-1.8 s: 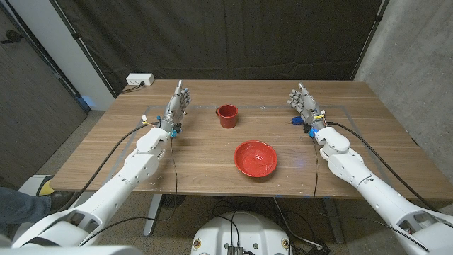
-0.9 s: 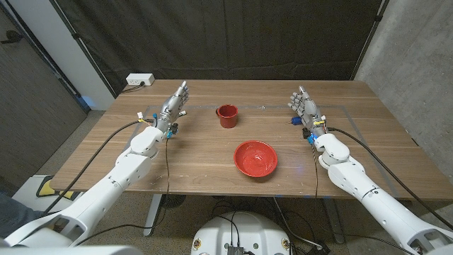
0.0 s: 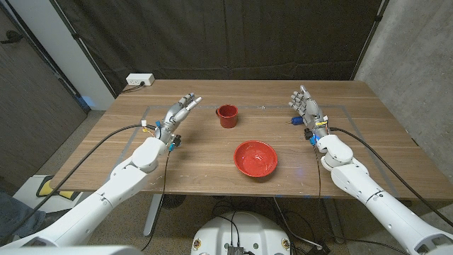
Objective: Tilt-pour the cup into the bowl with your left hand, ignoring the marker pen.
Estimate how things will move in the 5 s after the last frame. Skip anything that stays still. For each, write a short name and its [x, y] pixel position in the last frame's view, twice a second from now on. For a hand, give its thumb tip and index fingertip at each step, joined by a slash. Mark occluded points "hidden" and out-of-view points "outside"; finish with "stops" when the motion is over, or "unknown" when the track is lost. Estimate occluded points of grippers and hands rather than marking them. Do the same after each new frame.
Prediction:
left hand: [200, 98]/[193, 94] [209, 109]/[196, 100] [214, 116]/[201, 103] [219, 122]/[205, 107] [222, 125]/[207, 108] [226, 127]/[214, 110] [229, 127]/[217, 110] [230, 128]/[218, 112] [231, 129]/[218, 114] [230, 126]/[218, 110] [229, 123]/[217, 107]
right hand: [302, 86]/[294, 92] [303, 86]/[295, 93] [305, 87]/[296, 94] [306, 89]/[298, 95] [307, 89]/[299, 96] [308, 90]/[299, 96] [309, 91]/[301, 97] [310, 91]/[301, 98] [310, 92]/[302, 98] stops

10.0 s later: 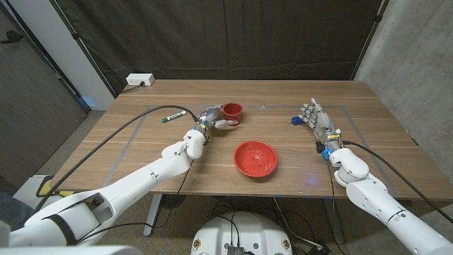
red cup: [232, 114] [234, 114] [238, 112] [239, 111] [239, 111] [238, 111] [243, 112] [247, 111] [243, 108] [233, 103] [220, 100]
left hand: [237, 122]/[223, 106] [240, 121]/[226, 106] [241, 120]/[229, 106] [240, 119]/[229, 106] [241, 119]/[229, 106] [243, 119]/[229, 106] [248, 120]/[234, 107] [250, 119]/[237, 108] [245, 116]/[233, 106] [235, 112]/[223, 102] [223, 109]/[210, 98]
right hand: [312, 98]/[304, 105] [314, 99]/[306, 106] [315, 100]/[307, 107] [316, 101]/[307, 108] [317, 102]/[308, 108] [318, 102]/[309, 108] [319, 103]/[310, 110] [320, 105]/[311, 112] [319, 106]/[311, 113] [316, 106]/[308, 113] [314, 102]/[306, 109]

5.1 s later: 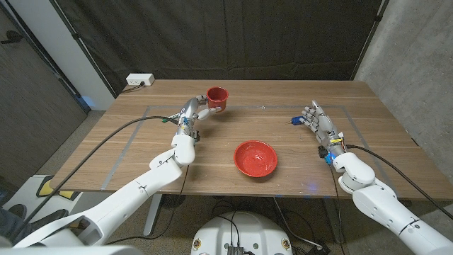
red cup: [217, 99] [209, 98] [203, 102] [202, 106] [212, 107] [222, 108] [227, 111] [230, 114] [234, 117] [237, 122] [239, 125]
left hand: [220, 108]/[207, 98] [212, 108]/[198, 98] [206, 113]/[192, 101] [204, 118]/[191, 104] [212, 120]/[200, 103] [220, 121]/[212, 103] [224, 125]/[218, 103] [226, 127]/[222, 103] [229, 128]/[227, 105] [230, 132]/[231, 109] [231, 134]/[234, 113]
right hand: [314, 101]/[306, 108] [316, 98]/[309, 106] [314, 99]/[307, 106] [315, 99]/[307, 105] [319, 99]/[311, 104] [323, 97]/[315, 102] [322, 94]/[314, 99] [319, 92]/[311, 97] [317, 91]/[309, 96] [315, 90]/[307, 95] [313, 91]/[305, 96]

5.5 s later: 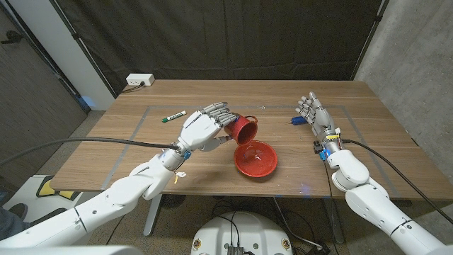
red cup: [241, 129] [246, 132] [251, 134] [254, 133] [247, 126] [241, 119] [234, 111] [228, 111] [222, 111] [219, 112] [218, 116]
left hand: [232, 137]/[237, 118] [236, 139]/[244, 121] [240, 140]/[251, 123] [243, 139]/[254, 123] [238, 133]/[245, 116] [234, 127]/[237, 109] [229, 121]/[228, 101] [224, 120]/[221, 104] [219, 118]/[213, 106] [217, 118]/[210, 108] [216, 120]/[209, 110]

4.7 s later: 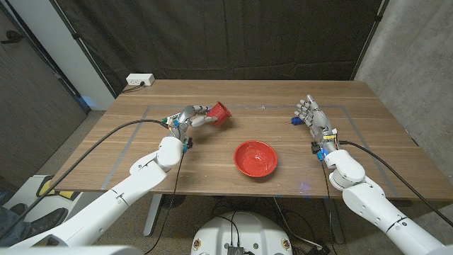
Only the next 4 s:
left hand: [217, 119]/[210, 108] [216, 120]/[208, 111] [212, 119]/[205, 113] [211, 119]/[204, 113] [208, 120]/[203, 113] [205, 120]/[200, 113] [199, 112]/[193, 107] [187, 97]/[181, 93] [178, 91]/[176, 87]

